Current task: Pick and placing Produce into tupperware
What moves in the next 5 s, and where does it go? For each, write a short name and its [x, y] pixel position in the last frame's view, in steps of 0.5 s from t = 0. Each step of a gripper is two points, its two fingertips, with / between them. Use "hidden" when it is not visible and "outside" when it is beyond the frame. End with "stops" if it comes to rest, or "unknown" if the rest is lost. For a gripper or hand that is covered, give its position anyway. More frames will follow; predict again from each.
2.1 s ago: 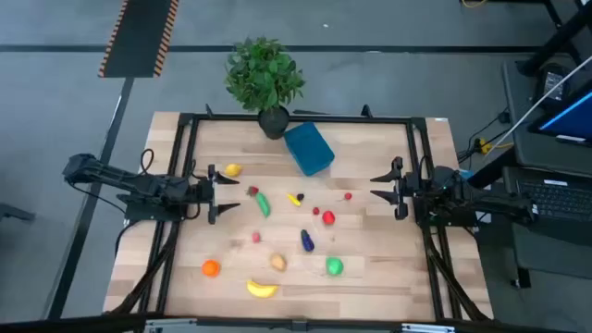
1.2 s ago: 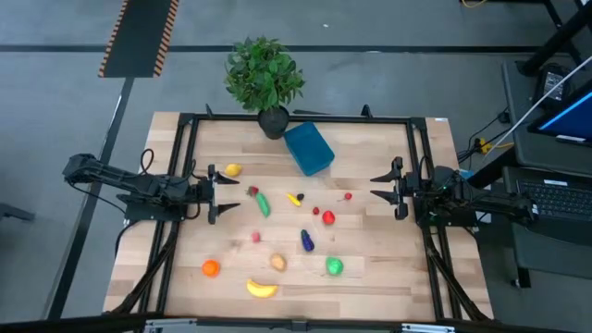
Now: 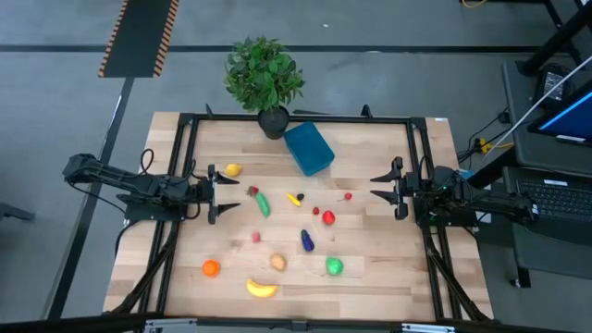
robot's left gripper: [240, 184]/[241, 204] [240, 184]/[241, 204] [240, 184]/[241, 204] [240, 183]/[240, 204] [239, 176]/[242, 197] [240, 182]/[241, 201] [241, 185]/[241, 196] [243, 185]/[243, 187] [247, 185]/[247, 187] [253, 188]/[253, 193] [253, 186]/[254, 193]
robot's right gripper: [371, 192]/[370, 181] [371, 192]/[370, 181] [371, 192]/[370, 181] [371, 192]/[370, 181] [371, 191]/[370, 181] [371, 191]/[370, 182] [367, 196]/[366, 186] [360, 191]/[359, 181] [349, 189]/[349, 179] [344, 194]/[345, 183] [351, 201]/[351, 187]

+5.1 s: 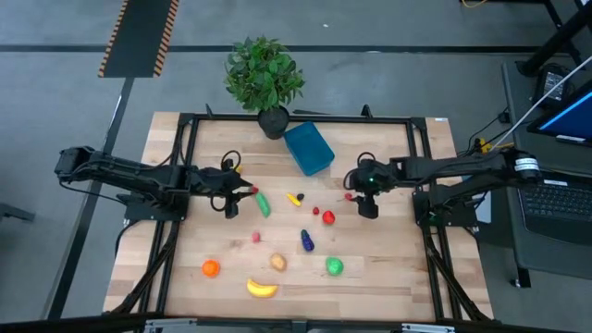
small red cherry: [348, 196] [348, 196] [348, 196] [348, 196] [348, 196] [347, 196] [347, 195] [346, 194] [346, 192] [351, 183] [356, 174]
robot's right gripper: [351, 201]/[351, 188] [349, 205]/[350, 192] [347, 206]/[348, 193] [348, 206]/[348, 194] [349, 205]/[349, 192] [349, 206]/[349, 194] [349, 205]/[349, 196] [349, 204]/[349, 198] [345, 196]/[346, 190] [353, 176]/[354, 171] [353, 177]/[354, 171]

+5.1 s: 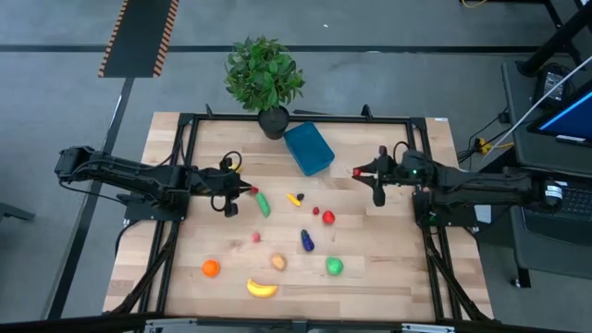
small red cherry: [357, 172] [359, 173] [359, 172] [354, 166] [350, 159] [344, 154] [333, 150] [322, 146] [314, 143] stops
robot's right gripper: [353, 176]/[353, 170] [356, 176]/[357, 170] [356, 174]/[357, 168] [357, 166]/[359, 161] [350, 166]/[352, 161] [336, 156]/[339, 151] [322, 153]/[324, 148] [316, 146]/[317, 141] [313, 147]/[314, 142] stops

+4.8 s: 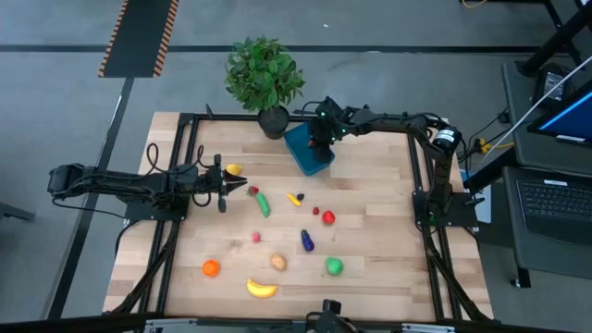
robot's right gripper: [310, 148]/[311, 143] [310, 148]/[311, 143] [310, 150]/[311, 145] [309, 151]/[310, 146] [306, 148]/[308, 142] [305, 146]/[307, 136] [308, 143]/[310, 135] [315, 141]/[317, 134] [327, 148]/[328, 141] [332, 169]/[330, 162] [332, 170]/[330, 162]

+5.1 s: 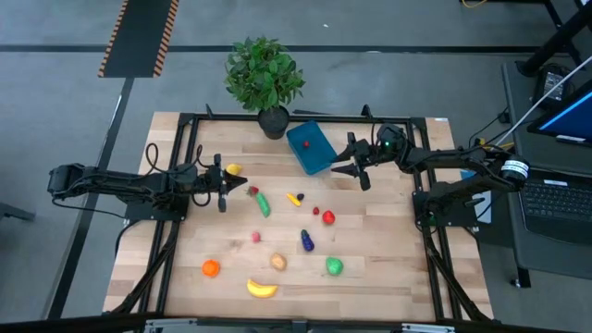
robot's left gripper: [248, 180]/[248, 180] [247, 179]/[248, 182] [247, 175]/[249, 188] [247, 172]/[249, 191] [246, 171]/[249, 189] [235, 165]/[241, 183] [233, 164]/[239, 181] [232, 158]/[237, 176] stops

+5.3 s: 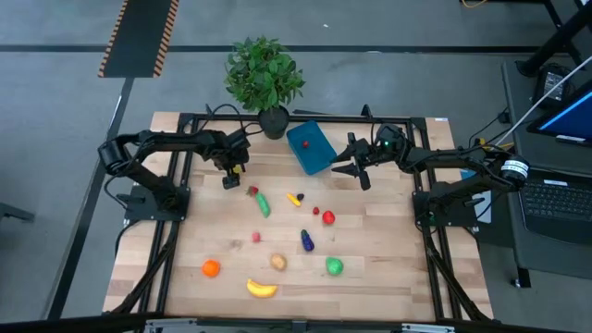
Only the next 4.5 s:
yellow lemon: [235, 169] [236, 169] [237, 169] [238, 169] [239, 169] [246, 167] [246, 172] [247, 184] [249, 185] [253, 174]
robot's left gripper: [232, 163]/[236, 179] [234, 164]/[237, 179] [233, 166]/[237, 179] [234, 169]/[237, 178] [238, 170]/[241, 179] [251, 163]/[253, 173] [252, 166]/[254, 177] [255, 178]/[254, 190] [255, 186]/[253, 198] [261, 169]/[263, 180]

